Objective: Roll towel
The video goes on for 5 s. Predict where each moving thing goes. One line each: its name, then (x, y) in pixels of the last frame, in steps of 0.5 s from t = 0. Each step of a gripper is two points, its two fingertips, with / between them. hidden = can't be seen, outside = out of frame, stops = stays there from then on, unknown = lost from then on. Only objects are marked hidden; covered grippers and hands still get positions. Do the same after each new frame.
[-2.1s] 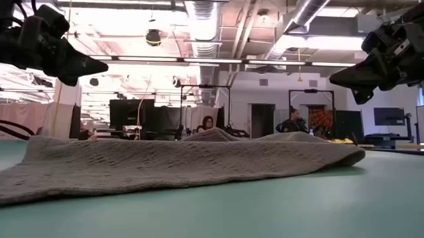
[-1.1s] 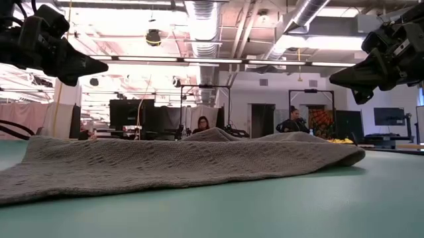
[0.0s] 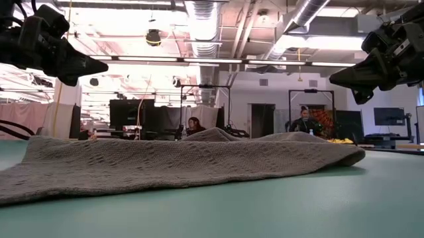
grey towel: (174, 163) (174, 163) (174, 163) (174, 163) (174, 163) (174, 163) (176, 157) (179, 151) (180, 149) (179, 154) (178, 159)
left gripper: (108, 68)/(107, 65) (108, 68)/(107, 65) (104, 66)/(103, 63) (109, 91)/(108, 89) (113, 114)/(111, 111) (102, 122)/(104, 120) (102, 123)/(104, 120) (102, 123)/(103, 121) (102, 128)/(104, 125) (103, 138)/(107, 135) (105, 148)/(109, 145)
right gripper: (330, 81)/(330, 77) (329, 81)/(329, 78) (327, 40)/(327, 36) (322, 42)/(323, 39) (265, 79)/(256, 70) (217, 120)/(203, 116) (218, 93)/(208, 91) (220, 67)/(213, 67) (227, 58)/(222, 58) (242, 75)/(237, 75) (256, 92)/(252, 91)

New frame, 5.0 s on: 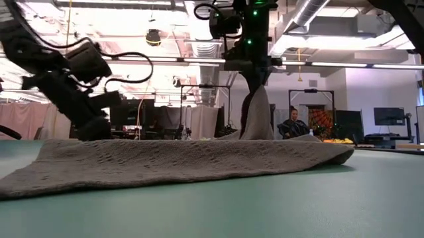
grey towel: (178, 159) (184, 169) (187, 175) (187, 175) (187, 174) (184, 169) (169, 143) (156, 106) (164, 94) (168, 105) (171, 123)
left gripper: (105, 148)/(109, 145) (74, 131)/(78, 129) (62, 134)/(66, 131) (62, 135)/(66, 132) (61, 132)/(65, 130) (58, 128)/(62, 126) outside outside outside outside outside
right gripper: (256, 92)/(252, 91) (277, 104)/(272, 104) (277, 118)/(273, 115) (259, 122)/(256, 117) (222, 140)/(218, 137) (229, 126)/(225, 124) (242, 40)/(240, 37) (279, 10)/(276, 8) (311, 15)/(309, 14) (317, 41)/(314, 40) (315, 71)/(312, 70)

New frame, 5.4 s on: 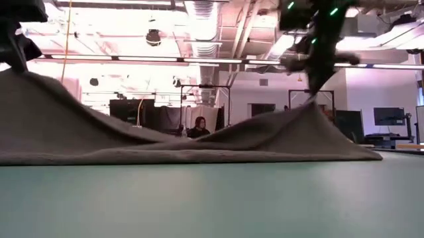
grey towel: (174, 138) (166, 145) (166, 147) (166, 148) (168, 148) (169, 149) (181, 156) (185, 159) (185, 159) (188, 159) (224, 159)
left gripper: (20, 73)/(26, 71) (13, 87)/(19, 85) (15, 94)/(22, 93) (17, 100)/(23, 99) (12, 109)/(19, 108) (8, 118)/(15, 117) outside (0, 139)/(0, 137) (12, 106)/(32, 107) (17, 156)/(37, 153) (65, 145)/(71, 143)
right gripper: (314, 96)/(311, 95) (303, 128)/(299, 127) (305, 134)/(299, 136) (305, 136)/(297, 139) (306, 147)/(301, 148) (308, 159)/(304, 157) (283, 124)/(279, 121) (269, 109)/(263, 102) (268, 113)/(262, 106) (310, 155)/(306, 152) (333, 145)/(325, 142)

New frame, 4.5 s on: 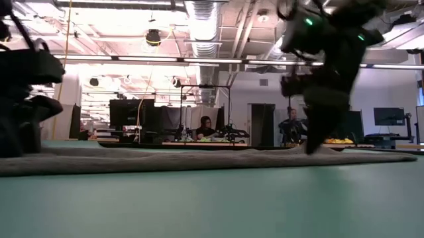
grey towel: (188, 159) (224, 159) (224, 160) (234, 163) (251, 168) (275, 174) (229, 190) (209, 190) (205, 190) (202, 190) (224, 192)
left gripper: (17, 156)/(37, 153) (65, 145)/(71, 143) (76, 151)/(82, 150) (89, 152)/(95, 151) (102, 151)/(108, 150) (113, 149)/(119, 148) (113, 143)/(119, 142) (100, 147)/(107, 146) (126, 144)/(133, 142) (152, 140)/(158, 139) (176, 114)/(180, 112)
right gripper: (310, 155)/(306, 152) (333, 145)/(325, 142) (334, 150)/(328, 147) (337, 151)/(332, 149) (340, 151)/(335, 148) (355, 157)/(348, 155) (347, 139)/(339, 135) (218, 118)/(212, 109) (233, 122)/(227, 115) (247, 126)/(242, 122) (370, 120)/(335, 135)

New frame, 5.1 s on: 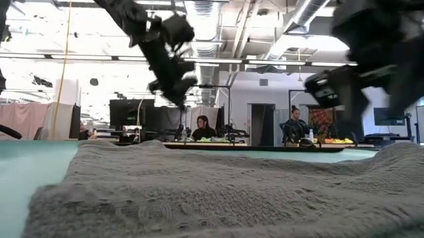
grey towel: (229, 192) (229, 192) (229, 192) (228, 192) (227, 193) (226, 167) (225, 141) (180, 149) (145, 147) (134, 138) (135, 166)
left gripper: (181, 109)/(185, 107) (201, 57)/(206, 51) (200, 39)/(206, 32) (171, 104)/(179, 99) (138, 185)/(146, 183) (107, 179)/(121, 172) (76, 172)/(95, 161) (43, 164)/(63, 153) (10, 117)/(27, 110) outside outside
right gripper: (394, 119)/(353, 138) (423, 142)/(395, 143) (423, 137)/(418, 127) (423, 152)/(423, 142) (423, 173)/(423, 163) (401, 149)/(396, 143) (377, 125)/(369, 123) (338, 156)/(330, 154) (291, 165)/(283, 162) (271, 163)/(263, 159) (266, 163)/(258, 159)

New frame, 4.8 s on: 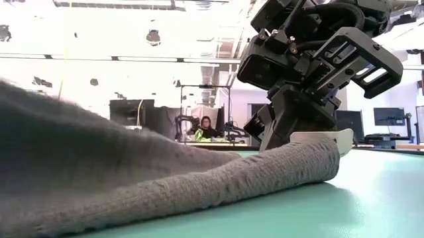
grey towel: (136, 169) (132, 162) (133, 163) (144, 172) (154, 181) (158, 182) (161, 182) (162, 182) (160, 180) (159, 177) (162, 181)
left gripper: outside outside (164, 82)/(176, 68) (136, 127)/(149, 113) (108, 173)/(122, 159) (127, 186)/(138, 181) (128, 187)/(139, 182) (129, 188)/(139, 182) (116, 129)/(127, 119) (8, 112)/(26, 97) (50, 201)/(65, 192)
right gripper: (266, 163)/(258, 159) (266, 163)/(258, 159) (266, 163)/(258, 159) (264, 163)/(257, 159) (263, 163)/(256, 159) (286, 158)/(269, 152) (339, 141)/(295, 128) (341, 171)/(299, 150) (322, 184)/(303, 166) (313, 179)/(305, 165) (313, 179)/(304, 165)

